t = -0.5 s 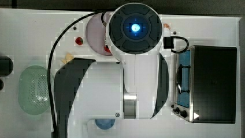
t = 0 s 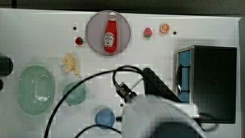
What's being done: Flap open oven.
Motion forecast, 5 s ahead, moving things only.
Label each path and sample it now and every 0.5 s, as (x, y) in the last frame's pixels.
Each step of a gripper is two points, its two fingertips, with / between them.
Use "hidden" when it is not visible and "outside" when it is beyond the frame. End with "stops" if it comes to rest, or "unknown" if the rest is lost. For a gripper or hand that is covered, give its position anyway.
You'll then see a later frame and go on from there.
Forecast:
blue oven door with black handle: (184, 78) (184, 78) (184, 78) (184, 78) (184, 78) (184, 78) (184, 78) (184, 78) (184, 78) (182, 78) (170, 78)
gripper: (148, 115)/(128, 92) (146, 104)/(136, 93) (146, 104)/(140, 97) (160, 89)/(152, 85) (176, 88)/(169, 85) (191, 86)/(184, 84) (192, 85)/(185, 83) (188, 83)/(182, 82) (188, 82)/(181, 81) (181, 80)/(175, 80) (164, 78)/(158, 78)

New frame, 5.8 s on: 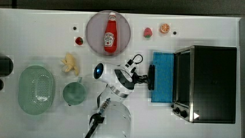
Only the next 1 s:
gripper: (147, 81)/(143, 81) (147, 80)/(143, 80) (143, 71)/(138, 70)

